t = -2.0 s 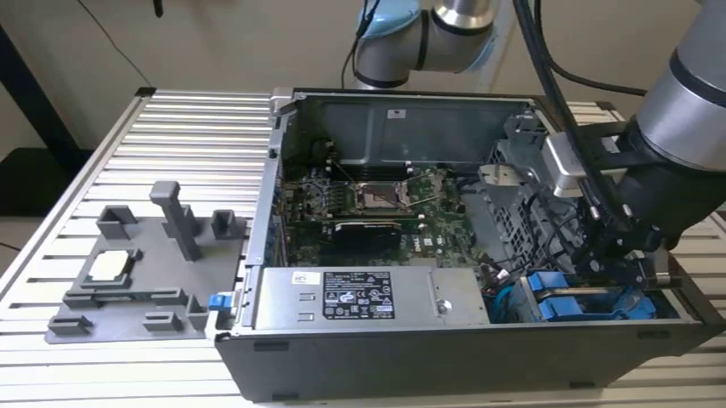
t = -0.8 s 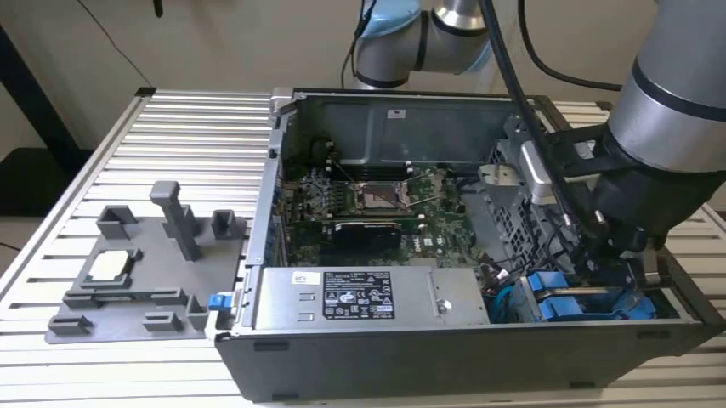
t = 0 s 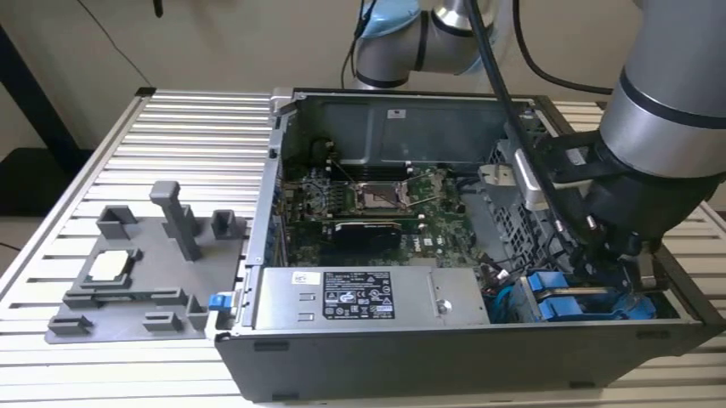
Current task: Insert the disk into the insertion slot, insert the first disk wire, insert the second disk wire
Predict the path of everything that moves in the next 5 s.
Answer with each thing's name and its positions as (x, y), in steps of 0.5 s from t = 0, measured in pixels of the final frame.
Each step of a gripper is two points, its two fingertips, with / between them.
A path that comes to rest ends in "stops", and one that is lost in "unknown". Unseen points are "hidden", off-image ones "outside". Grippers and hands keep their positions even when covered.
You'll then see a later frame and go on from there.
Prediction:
gripper: (581, 267)/(584, 272) (581, 268)/(584, 273) (581, 269)/(583, 274) (580, 272)/(582, 277) (578, 271)/(582, 280) (578, 270)/(583, 282) (579, 267)/(584, 279) (580, 265)/(586, 277) (585, 259)/(590, 271) (579, 258)/(584, 271) (583, 251)/(589, 263)

